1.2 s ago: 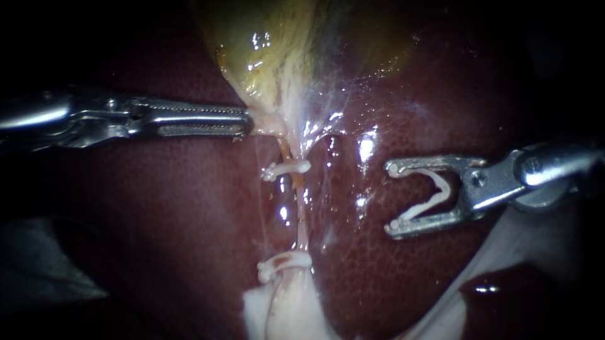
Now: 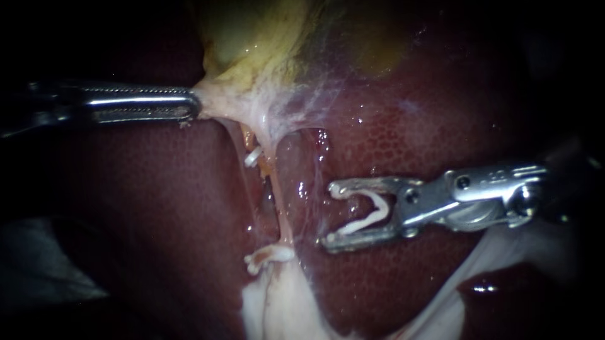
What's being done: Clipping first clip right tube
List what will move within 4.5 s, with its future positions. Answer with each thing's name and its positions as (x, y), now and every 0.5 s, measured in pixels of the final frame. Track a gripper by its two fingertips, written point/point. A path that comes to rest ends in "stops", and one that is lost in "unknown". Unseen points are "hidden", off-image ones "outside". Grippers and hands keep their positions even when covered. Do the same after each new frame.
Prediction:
white surgical clip: (359, 212) (316, 221) (289, 230) (291, 232) (310, 225) (291, 225) (281, 235) (271, 249) stops
right gripper: (330, 188)/(323, 246) (289, 198)/(279, 251) (264, 208)/(252, 260) (265, 212)/(255, 261) (282, 205)/(277, 251) (265, 203)/(259, 249) (254, 216)/(248, 259) (241, 236)/(240, 272) (233, 249)/(234, 264) (235, 250)/(236, 265)

